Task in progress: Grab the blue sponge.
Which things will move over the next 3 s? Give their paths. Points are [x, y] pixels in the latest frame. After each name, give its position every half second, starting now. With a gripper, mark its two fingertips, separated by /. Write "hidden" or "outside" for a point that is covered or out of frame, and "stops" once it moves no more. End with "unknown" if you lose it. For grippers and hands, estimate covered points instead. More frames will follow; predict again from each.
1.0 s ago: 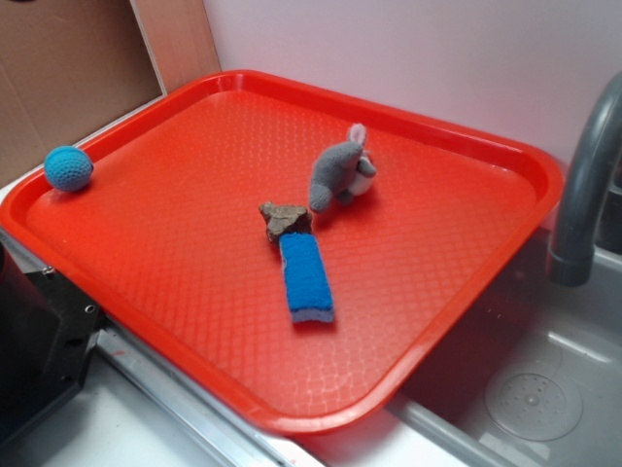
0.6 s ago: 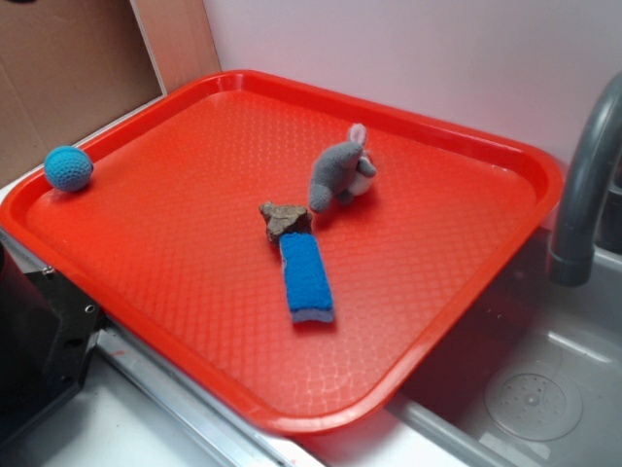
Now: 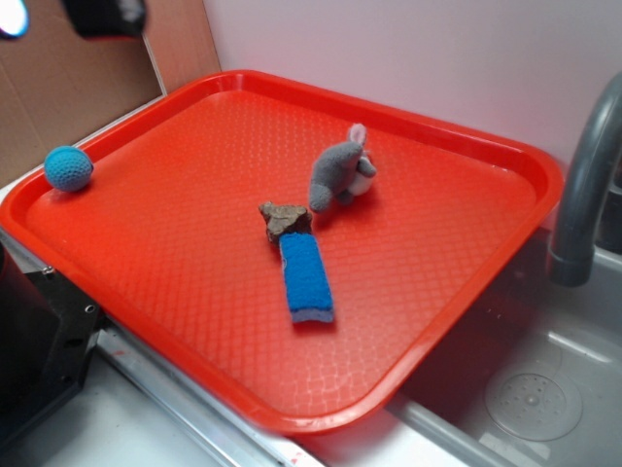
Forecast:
blue sponge: [306, 277] [306, 277] [306, 277] [309, 279] [311, 278] [253, 206] [155, 91]
robot's right gripper: [31, 44]/[127, 42] [145, 149]/[249, 135] [232, 239]/[323, 226] [280, 280]/[363, 272] [306, 278]/[364, 272] [269, 220]/[324, 223] [183, 89]/[232, 101]

